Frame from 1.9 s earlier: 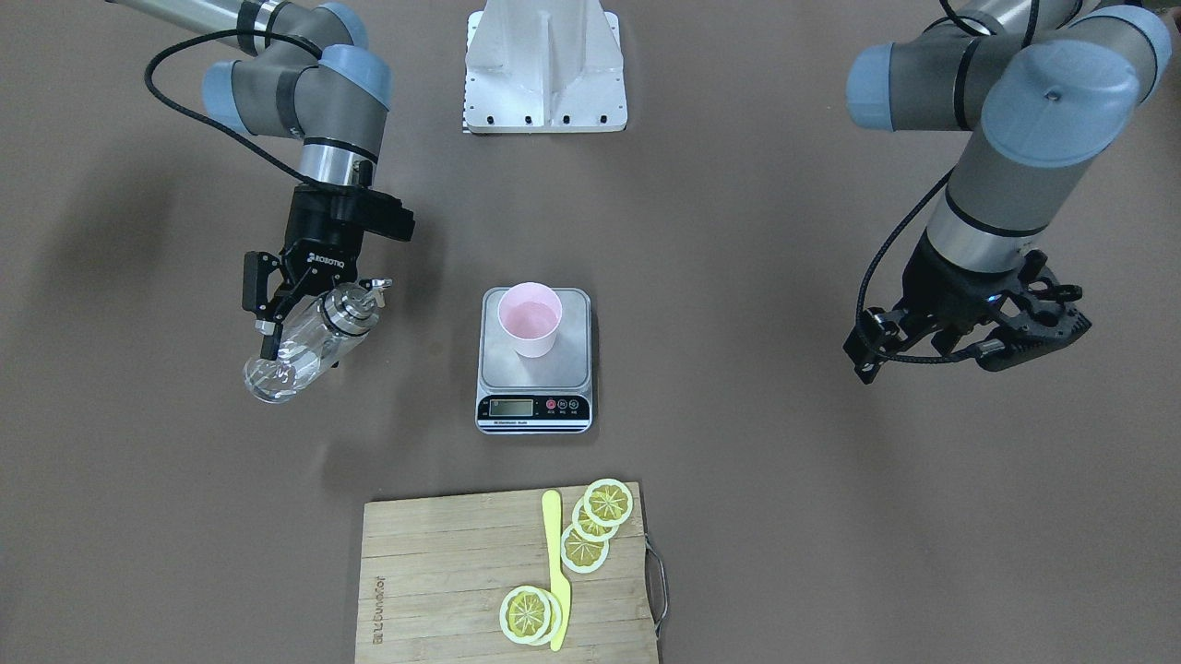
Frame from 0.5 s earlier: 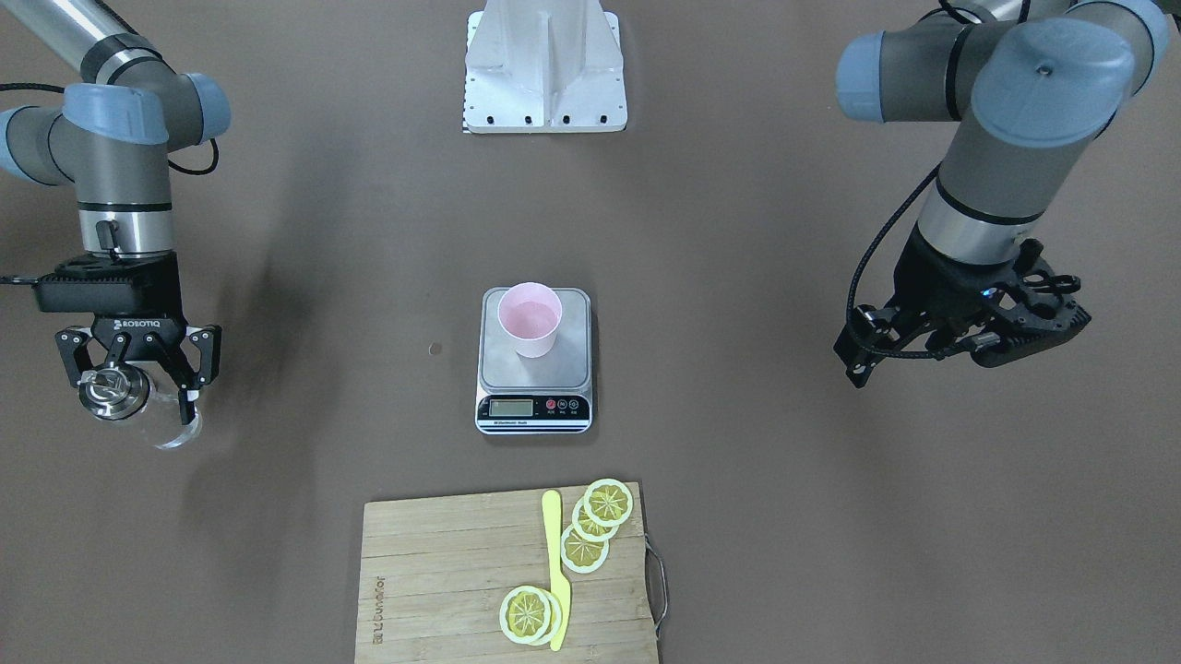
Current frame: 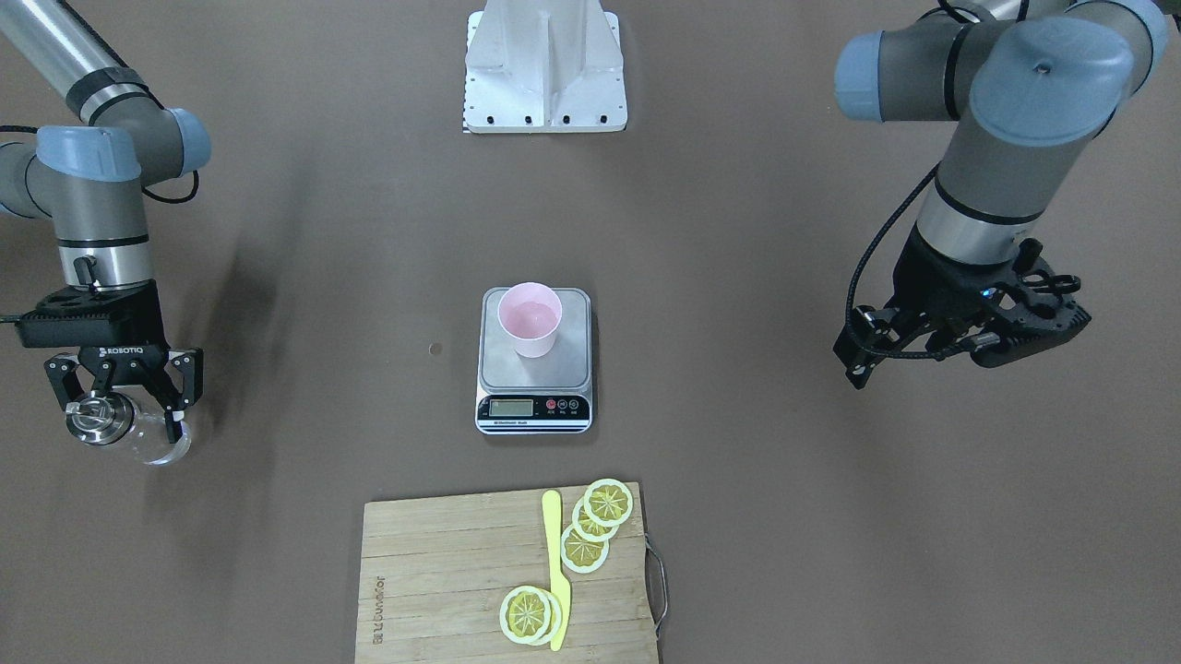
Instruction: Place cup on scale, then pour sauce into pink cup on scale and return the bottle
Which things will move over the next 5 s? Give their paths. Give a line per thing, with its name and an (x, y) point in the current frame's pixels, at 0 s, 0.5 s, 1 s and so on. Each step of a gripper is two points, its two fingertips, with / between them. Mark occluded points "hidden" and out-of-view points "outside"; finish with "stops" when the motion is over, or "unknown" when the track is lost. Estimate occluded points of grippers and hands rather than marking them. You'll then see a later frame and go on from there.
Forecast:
robot's right gripper: (171, 440)/(111, 443) (165, 446)/(107, 450) (165, 450)/(108, 454) (165, 450)/(107, 454) (173, 441)/(91, 447) (164, 430)/(81, 435) (155, 391)/(74, 397) (128, 299)/(46, 310) (53, 258)/outside outside outside

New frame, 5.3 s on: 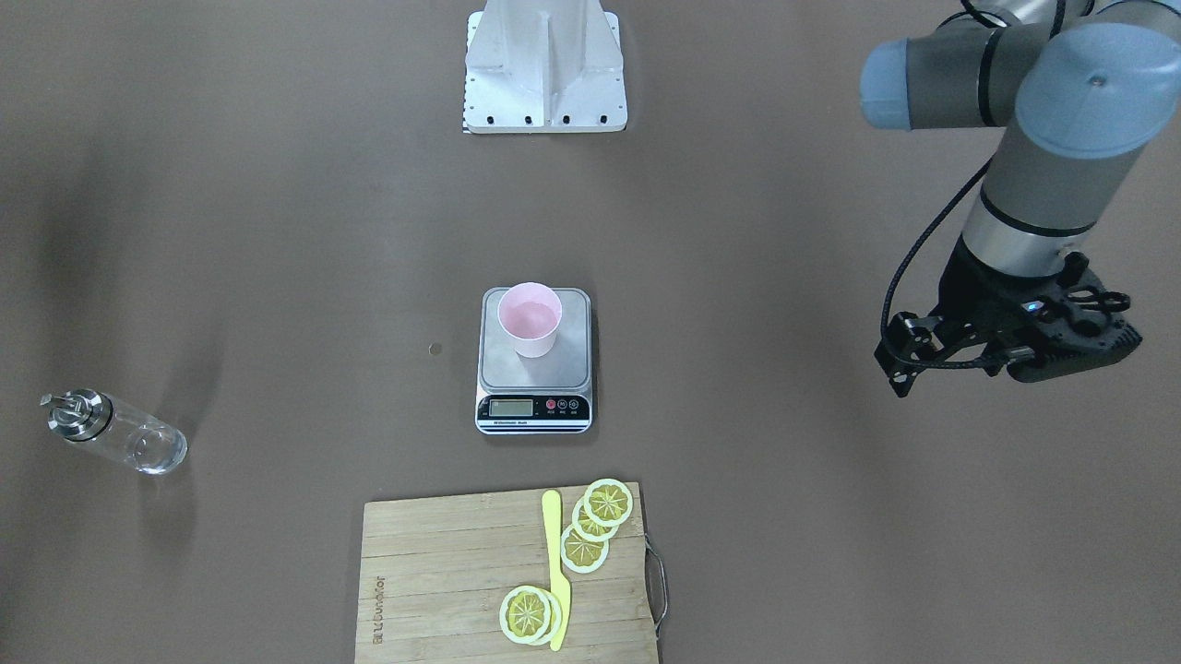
robot's left gripper: (987, 370)/(903, 388) (1105, 349)/(1016, 360) outside/(1175, 323) outside outside outside outside outside outside outside outside

